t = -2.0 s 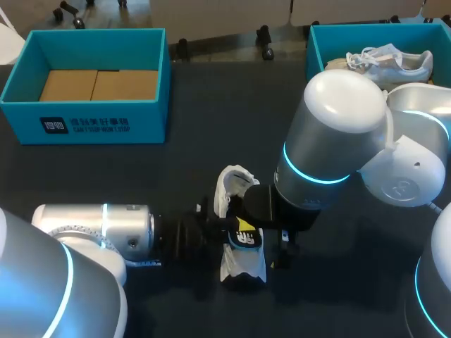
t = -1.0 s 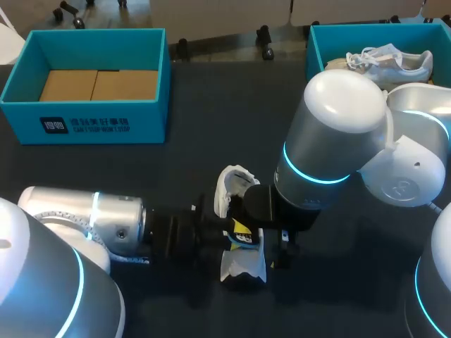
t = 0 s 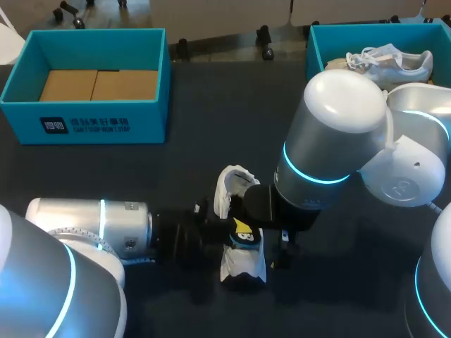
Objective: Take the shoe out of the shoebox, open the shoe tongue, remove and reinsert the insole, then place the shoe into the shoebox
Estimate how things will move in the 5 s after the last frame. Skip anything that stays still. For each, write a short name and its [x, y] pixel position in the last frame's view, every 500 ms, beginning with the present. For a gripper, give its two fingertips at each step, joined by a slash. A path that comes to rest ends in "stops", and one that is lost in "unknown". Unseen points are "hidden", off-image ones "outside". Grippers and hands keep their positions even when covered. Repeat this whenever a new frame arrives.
robot's left gripper: [250, 231]/[249, 233] [254, 228]/[252, 238] [249, 236]/[248, 239] [248, 236]/[247, 239] [247, 231]/[246, 233] [250, 230]/[248, 241] [249, 235]/[248, 239] [247, 233]/[246, 235] [251, 228]/[247, 241] [247, 226]/[241, 242] [234, 226]/[227, 241]

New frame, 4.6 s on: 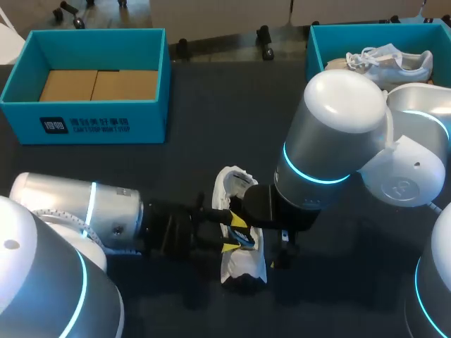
robot's left gripper: [245, 226]/[239, 242] [230, 225]/[223, 240] [211, 218]/[202, 231] [194, 218]/[186, 224] [182, 215]/[182, 216] [177, 209]/[177, 209] [196, 200]/[195, 200] [224, 217]/[224, 217] [231, 225]/[230, 225] [233, 229]/[232, 229] [231, 236]/[230, 236]
robot's right gripper: [276, 265]/[274, 227] [276, 265]/[274, 227] [282, 264]/[278, 226] [312, 258]/[305, 220] [335, 254]/[323, 216] [343, 257]/[331, 219] [369, 250]/[354, 212] [383, 253]/[367, 214] stops

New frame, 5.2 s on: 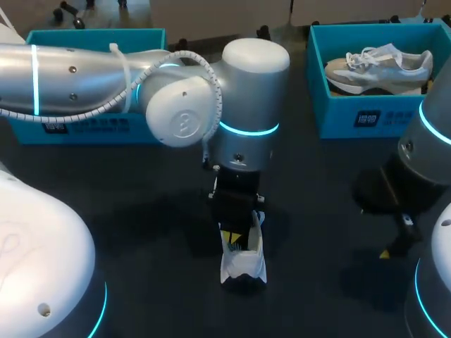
robot's left gripper: [231, 240]/[230, 240] [237, 248]/[237, 248] [236, 239]/[235, 239] [230, 247]/[230, 247] [240, 245]/[239, 245] [235, 249]/[234, 249] [241, 254]/[240, 254] [243, 240]/[243, 240] [238, 255]/[237, 255] [238, 255]/[238, 255] [242, 240]/[241, 240]

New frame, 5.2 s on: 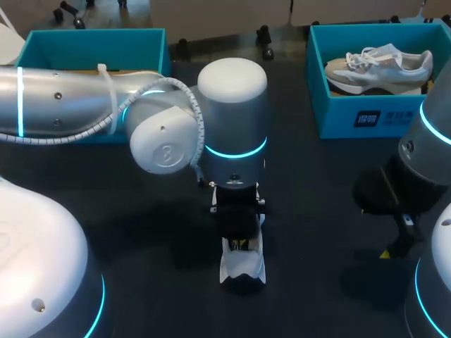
robot's left gripper: [239, 241]/[238, 241] [243, 245]/[242, 245] [246, 231]/[245, 231] [241, 227]/[240, 227] [249, 227]/[234, 228] [255, 226]/[221, 228] [261, 217]/[222, 220] [261, 203]/[222, 207] [257, 180]/[217, 185] [256, 150]/[216, 154] [243, 156]/[228, 158]

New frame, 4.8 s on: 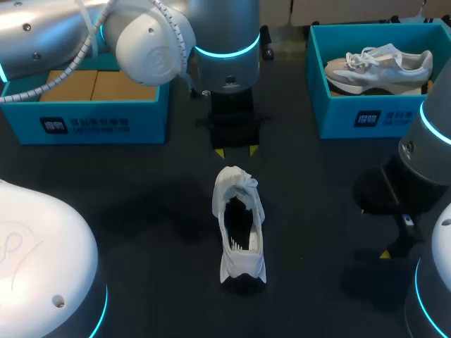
robot's left gripper: [248, 151]/[224, 154] [243, 168]/[229, 170] [239, 194]/[228, 196] [241, 190]/[231, 192] [238, 213]/[230, 214] [240, 202]/[217, 208] [249, 192]/[207, 204] [250, 203]/[217, 229] [244, 212]/[229, 249] [240, 227]/[237, 264] [242, 245]/[242, 282]

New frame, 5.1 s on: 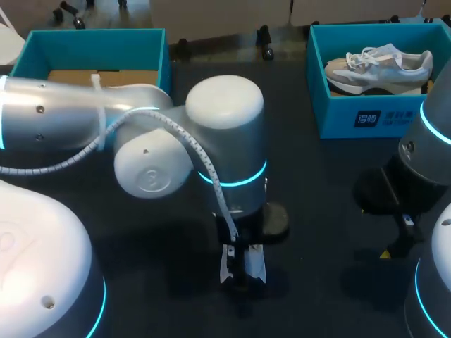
white sneaker: [240, 227] [240, 227] [240, 227] [240, 199] [233, 157] [213, 94] [190, 42] [185, 38] [135, 14] [90, 9] [66, 7]
robot's left gripper: [243, 249]/[243, 286] [246, 261]/[247, 291] [246, 277]/[247, 284] [248, 254]/[248, 261] [236, 199]/[236, 204] [212, 135]/[210, 140] [186, 76]/[185, 81] [179, 69]/[178, 74] [126, 28]/[125, 33] [81, 16]/[79, 20] [54, 10]/[52, 14]

